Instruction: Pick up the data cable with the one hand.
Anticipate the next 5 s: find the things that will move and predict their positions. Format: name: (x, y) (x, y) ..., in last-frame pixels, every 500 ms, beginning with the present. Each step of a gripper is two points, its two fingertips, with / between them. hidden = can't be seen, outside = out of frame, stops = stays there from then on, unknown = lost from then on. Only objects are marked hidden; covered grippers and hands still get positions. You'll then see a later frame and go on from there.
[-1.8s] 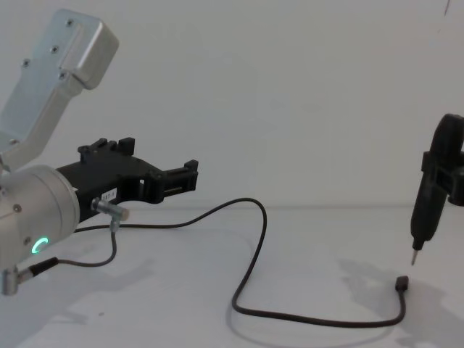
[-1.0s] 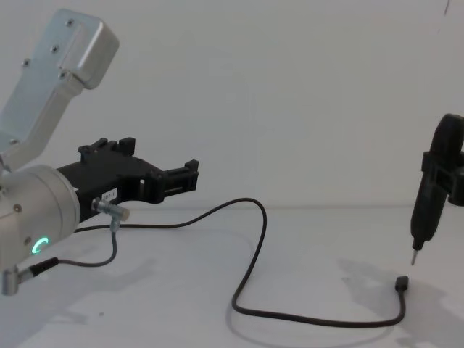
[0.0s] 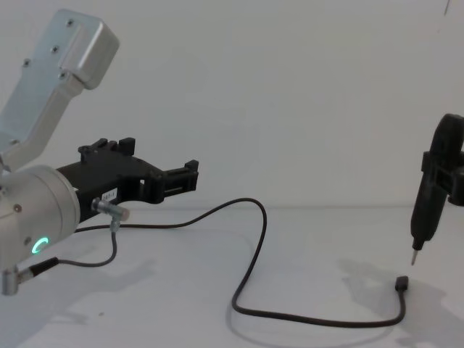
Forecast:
black data cable: (255, 257) (255, 257) (255, 257) (255, 257) (255, 257) (255, 257) (255, 257) (255, 257) (255, 257) (252, 253) (243, 248)
left gripper: (193, 171)/(128, 146) (193, 171)/(128, 146) (202, 176)/(139, 149) (220, 190)/(162, 159) (247, 212)/(198, 174) (284, 246)/(242, 201) (304, 274)/(264, 226) (319, 299)/(281, 250) (335, 324)/(297, 275) (330, 314)/(309, 286) (321, 307)/(311, 292)

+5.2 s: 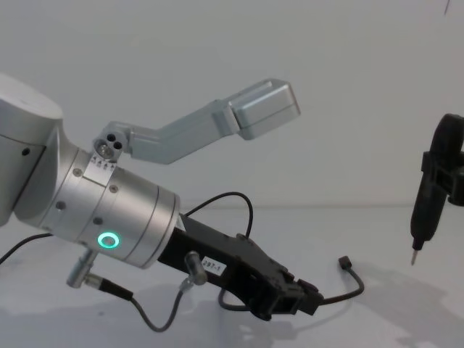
black data cable: (240, 246) (242, 244) (239, 231) (237, 226) stops
black voltage tester pen: (435, 183) (436, 160) (446, 113) (437, 90) (416, 95) (392, 108) (392, 129) (400, 128) (396, 130) (392, 133) (392, 131)
left gripper: (317, 304)/(312, 295) (319, 293)/(315, 283) (307, 270)/(305, 258) (301, 262)/(300, 249) (300, 259)/(299, 246) stops
right gripper: (427, 163)/(444, 159) (429, 140)/(447, 137) (442, 87)/(457, 89) (433, 63)/(447, 67) (410, 72)/(424, 73) (384, 88)/(397, 86) (381, 110)/(394, 106) (390, 109)/(403, 104) (386, 112)/(399, 107) (382, 114)/(395, 109) (381, 112)/(395, 108)

